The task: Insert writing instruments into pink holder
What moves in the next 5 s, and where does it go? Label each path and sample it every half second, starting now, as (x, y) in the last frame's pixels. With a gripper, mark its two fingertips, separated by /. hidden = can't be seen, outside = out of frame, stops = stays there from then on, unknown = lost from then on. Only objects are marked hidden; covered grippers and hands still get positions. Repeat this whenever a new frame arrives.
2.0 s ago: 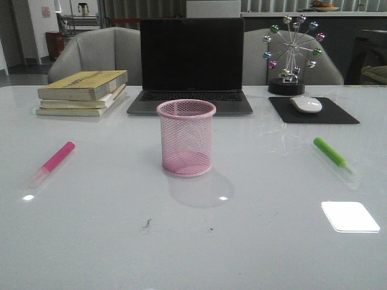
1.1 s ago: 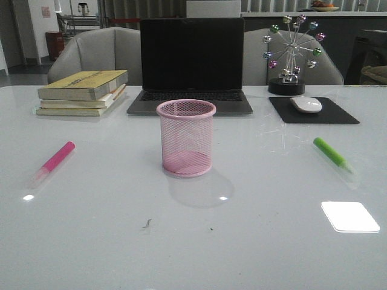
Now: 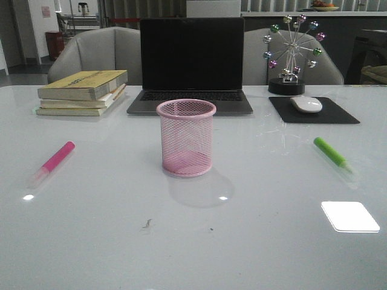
green highlighter pen: (335, 158) (335, 158) (335, 158) (335, 158) (335, 158) (335, 158) (335, 158) (335, 158) (332, 144) (303, 79) (237, 11)
robot's right gripper: outside outside outside outside outside (351, 57)/(376, 57) (323, 124)/(344, 124) (319, 156)/(339, 156) (319, 154)/(334, 154) (300, 53)/(314, 54) outside

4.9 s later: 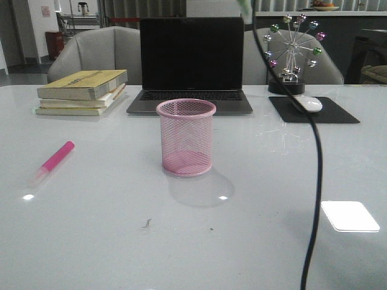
green highlighter pen: (244, 4) (220, 30) (197, 57) (179, 82) (182, 105) (184, 127) stops
robot's right gripper: outside (180, 13)/(197, 14) (167, 51)/(183, 51) (166, 66)/(184, 65) (179, 51)/(201, 50) outside outside outside outside stops

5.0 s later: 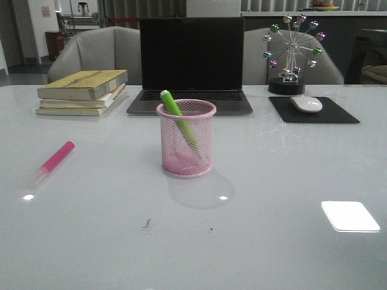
pink highlighter pen: (52, 164) (52, 164) (52, 164) (52, 164) (52, 164) (55, 164) (58, 163) (123, 90) (176, 37) (178, 62) (185, 95)
robot's left gripper: outside outside/(16, 14) (29, 97)/(49, 98) (58, 139)/(77, 140) (56, 153)/(75, 154) (56, 163)/(74, 164) (60, 163)/(72, 163) (103, 84)/(114, 84) (198, 29)/(211, 28) (177, 56)/(189, 52) (181, 89)/(193, 86)

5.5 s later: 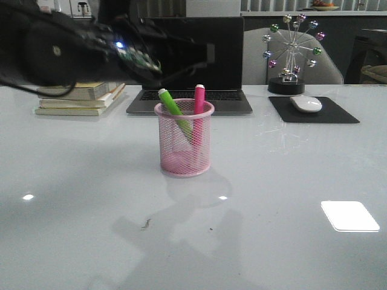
robot's left gripper: (177, 63)/(202, 59) outside outside outside outside stops

